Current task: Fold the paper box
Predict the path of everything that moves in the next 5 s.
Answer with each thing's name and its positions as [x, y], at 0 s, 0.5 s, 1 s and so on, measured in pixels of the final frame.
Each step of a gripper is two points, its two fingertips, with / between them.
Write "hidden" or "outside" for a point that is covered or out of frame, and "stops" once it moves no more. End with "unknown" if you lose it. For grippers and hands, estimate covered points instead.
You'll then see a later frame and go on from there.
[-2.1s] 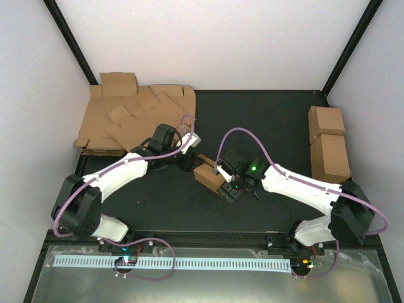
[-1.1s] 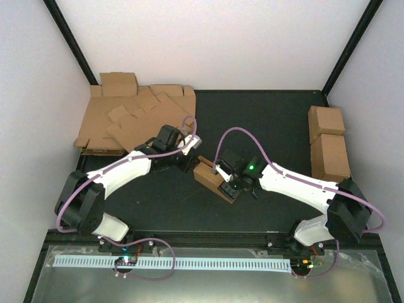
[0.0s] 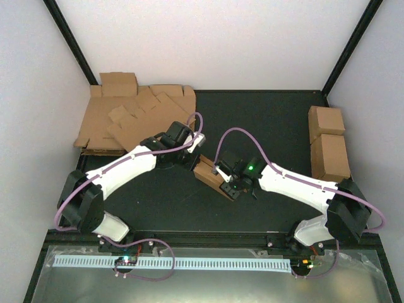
brown cardboard box: [217, 177] [217, 179] [219, 179] [219, 180] [219, 180] [220, 181] [220, 183] stops
robot's left gripper: [199, 161]/[199, 162] [198, 163]/[198, 163] [198, 163]/[199, 163] [198, 166]/[198, 166] [197, 167]/[198, 167] [198, 168]/[198, 168] stops
robot's right gripper: [226, 191]/[235, 181] [226, 191]/[235, 181] [225, 187]/[238, 174] [228, 181]/[243, 170] [239, 183]/[250, 179] [241, 183]/[247, 181] [240, 183]/[245, 183] [237, 184]/[244, 185] [240, 189]/[246, 189] stops

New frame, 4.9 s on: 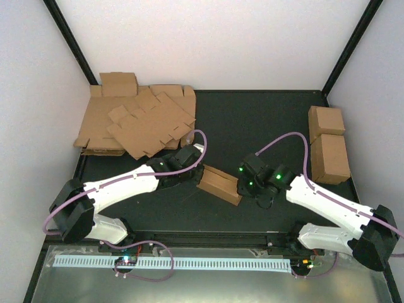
robot's left gripper: [199, 170]/[199, 170] [199, 170]/[199, 171] [200, 170]/[200, 170] [200, 170]/[200, 170] [200, 170]/[200, 170] [200, 171]/[200, 171] [199, 172]/[200, 172] [200, 172]/[201, 173] [198, 176]/[198, 177] [191, 177]/[199, 180] [188, 175]/[201, 180]
robot's right gripper: [240, 188]/[244, 189] [240, 188]/[246, 190] [234, 198]/[248, 202] [232, 196]/[245, 200] [234, 190]/[247, 196] [238, 189]/[249, 195] [238, 188]/[249, 194] [238, 188]/[249, 193] [238, 188]/[248, 193] [237, 188]/[248, 190] [236, 188]/[247, 189]

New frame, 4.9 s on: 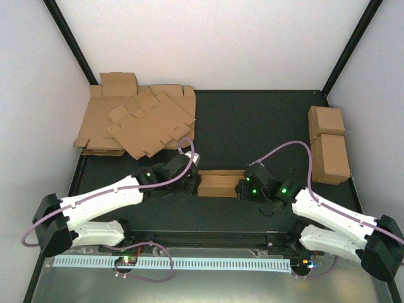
robot's left gripper: [188, 176]/[201, 180] [185, 167]/[198, 172] [185, 159]/[199, 164] [191, 158]/[203, 163] [195, 161]/[205, 165] [199, 165]/[206, 168] [201, 168]/[206, 170] [202, 169]/[206, 170] [200, 174]/[204, 176] [198, 177]/[202, 179] [197, 181]/[200, 182]

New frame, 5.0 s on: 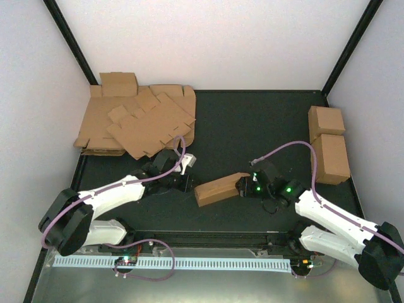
brown cardboard box: [220, 189] [218, 189] [218, 189] [218, 189] [218, 189] [218, 189] [218, 189] [218, 189] [217, 188] [208, 186] [201, 186]
robot's left gripper: [197, 181]/[200, 182] [196, 178]/[201, 180] [196, 165]/[206, 169] [185, 153]/[204, 162] [184, 152]/[201, 164] [200, 156]/[213, 177] [210, 175]/[222, 195] [209, 179]/[220, 194] [207, 182]/[215, 195] [197, 181]/[204, 192] [190, 181]/[197, 192]
robot's right gripper: [236, 185]/[249, 186] [238, 188]/[252, 188] [238, 187]/[255, 185] [240, 178]/[262, 174] [247, 169]/[270, 165] [244, 168]/[267, 158] [244, 167]/[267, 154] [244, 168]/[267, 155] [243, 168]/[267, 155] [237, 173]/[259, 160] [226, 178]/[241, 167]

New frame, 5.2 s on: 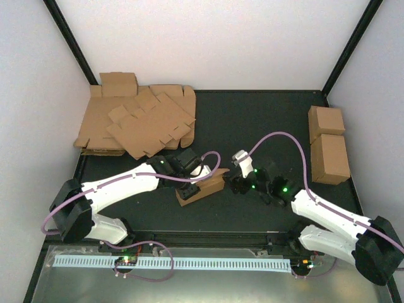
brown cardboard box: [200, 187] [199, 187] [199, 186] [200, 186] [200, 186] [200, 186] [200, 186] [201, 186] [203, 187] [206, 191] [206, 196]
robot's left gripper: [190, 181]/[196, 193] [189, 181]/[195, 193] [188, 180]/[194, 192] [188, 179]/[194, 191] [188, 181]/[194, 192] [187, 181]/[193, 192] [188, 181]/[194, 191] [189, 181]/[194, 192] [191, 181]/[196, 192] [195, 187]/[201, 197] [195, 182]/[207, 202]
robot's right gripper: [224, 178]/[238, 166] [223, 175]/[233, 164] [224, 173]/[234, 160] [226, 170]/[237, 156] [226, 169]/[235, 158] [224, 172]/[232, 161] [225, 175]/[232, 164] [224, 171]/[227, 165] [225, 171]/[225, 170] [228, 176]/[228, 175] [227, 180]/[227, 179]

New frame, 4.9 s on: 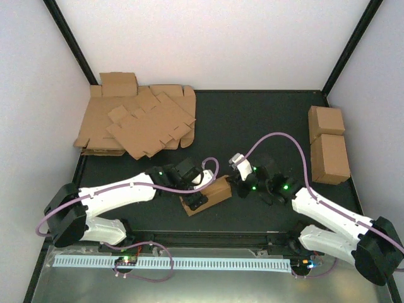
robot's left gripper: [195, 183]/[206, 202] [193, 175]/[207, 196] [190, 175]/[204, 195] [196, 174]/[209, 195] [196, 176]/[209, 196] [200, 179]/[211, 195] [201, 182]/[210, 195] [201, 184]/[209, 195] [204, 184]/[211, 196] stops

